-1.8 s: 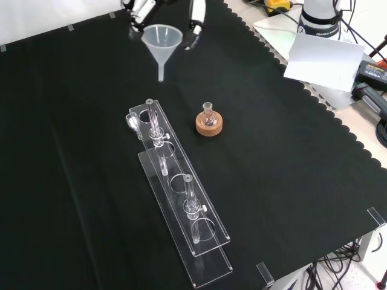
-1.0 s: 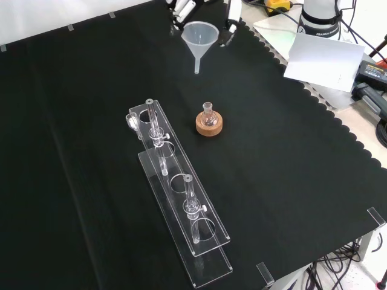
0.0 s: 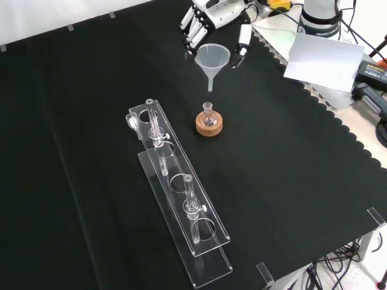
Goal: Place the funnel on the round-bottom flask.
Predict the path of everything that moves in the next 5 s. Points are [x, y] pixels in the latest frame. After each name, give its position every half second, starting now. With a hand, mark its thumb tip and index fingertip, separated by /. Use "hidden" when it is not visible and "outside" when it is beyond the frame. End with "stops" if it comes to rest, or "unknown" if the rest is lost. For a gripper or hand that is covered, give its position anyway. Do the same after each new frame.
translucent plastic funnel: [212, 62] [211, 68] [210, 73] [209, 75] [210, 77] [210, 79] [211, 81] [211, 82] [210, 83] [210, 86] [209, 86]
white five-fingered robot hand: [233, 65]/[189, 56] [232, 72]/[188, 64] [230, 78]/[187, 70] [230, 80]/[187, 73] [231, 82]/[188, 75] [231, 83]/[188, 77] [231, 85]/[189, 79] [229, 86]/[188, 80] [229, 88]/[188, 81] [230, 91]/[189, 84] [229, 91]/[188, 84]

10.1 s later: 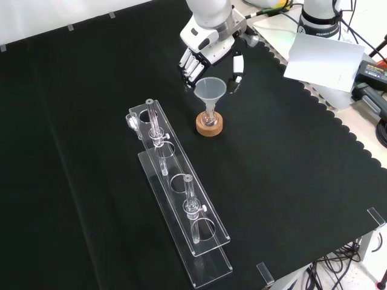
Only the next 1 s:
white five-fingered robot hand: [231, 92]/[189, 90] [231, 90]/[186, 88] [230, 88]/[183, 85]

